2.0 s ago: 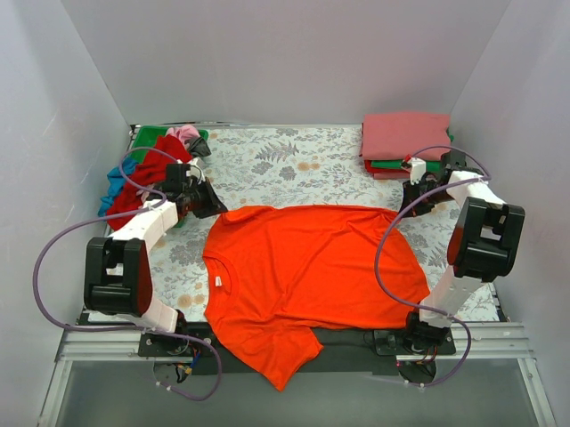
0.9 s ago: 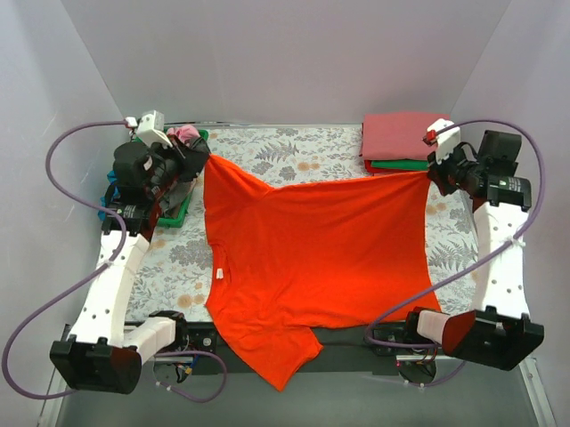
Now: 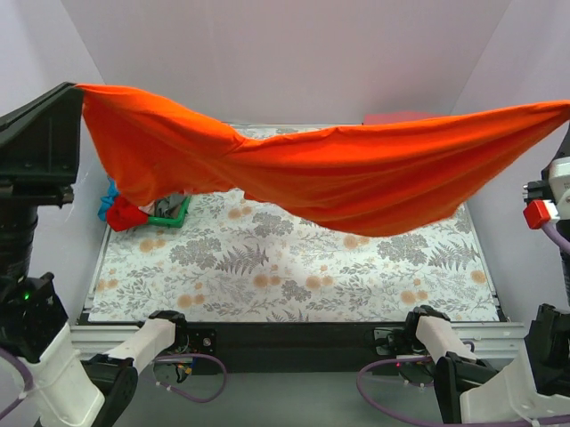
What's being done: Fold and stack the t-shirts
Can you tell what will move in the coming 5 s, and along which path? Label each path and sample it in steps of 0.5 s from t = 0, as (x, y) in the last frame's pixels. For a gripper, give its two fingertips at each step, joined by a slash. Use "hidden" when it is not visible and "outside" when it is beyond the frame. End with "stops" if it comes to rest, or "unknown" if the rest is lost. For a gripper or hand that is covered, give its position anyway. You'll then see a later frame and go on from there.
orange t-shirt: (307, 165) (311, 236) (313, 269) (313, 259) (311, 198) (327, 222) (319, 271) (306, 265) (306, 258) (306, 252) (306, 249)
robot's left gripper: (73, 74)/(75, 76) (159, 75)/(162, 76) (221, 175)/(223, 175) (225, 156)/(227, 156) (181, 120)/(183, 121) (80, 130)/(83, 134) (189, 124)/(191, 124) (235, 166)/(237, 165) (238, 157)/(239, 157) (233, 140)/(234, 139) (237, 151)/(239, 151)
robot's right gripper: outside (490, 124)/(490, 124) (414, 191)/(414, 191) (412, 180)/(412, 180) (467, 126)/(467, 126) outside (459, 147)/(459, 147) (409, 200)/(409, 200) (413, 194)/(413, 194) (415, 177)/(415, 177) (407, 182)/(407, 182)

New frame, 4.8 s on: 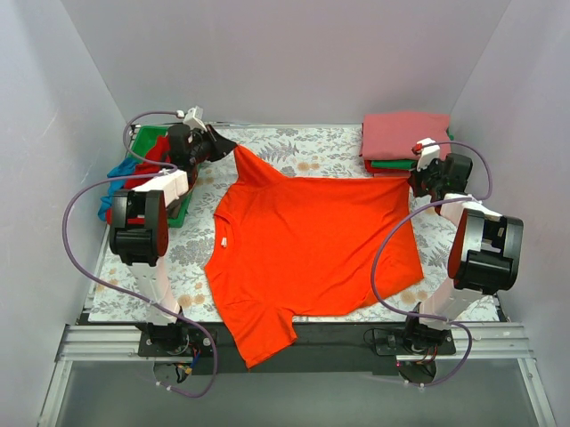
orange t-shirt: (306, 248) (306, 249) (306, 250) (306, 253) (306, 256) (306, 259) stops
robot's left gripper: (235, 144)/(236, 143) (238, 159)/(239, 159) (233, 158)/(235, 158) (232, 166)/(233, 166) (230, 179)/(232, 178) (230, 186)/(231, 186) (229, 193)/(231, 193) (229, 201)/(230, 200) (232, 212)/(234, 211) (232, 225)/(234, 224) (229, 219)/(244, 214)
robot's right gripper: (410, 180)/(410, 180) (407, 186)/(407, 186) (413, 187)/(413, 187) (413, 193)/(413, 193) (414, 194)/(414, 194) (415, 197)/(415, 197) (415, 204)/(415, 204) (410, 214)/(421, 210) (407, 212)/(425, 205) (404, 215)/(421, 208) (404, 215)/(421, 208)

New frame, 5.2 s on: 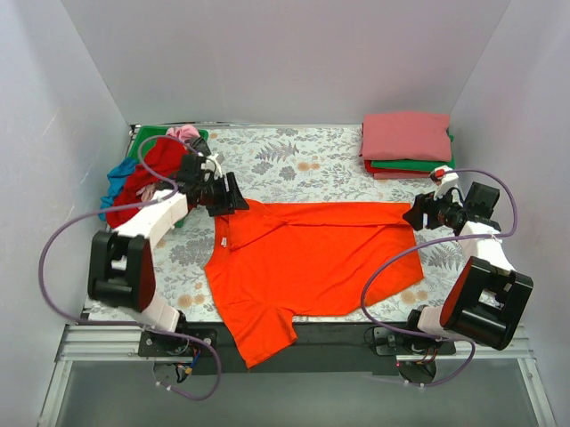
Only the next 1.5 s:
robot's left gripper: (234, 212)/(249, 207) (253, 219)/(265, 218) (258, 222)/(266, 221) (266, 228)/(268, 228)

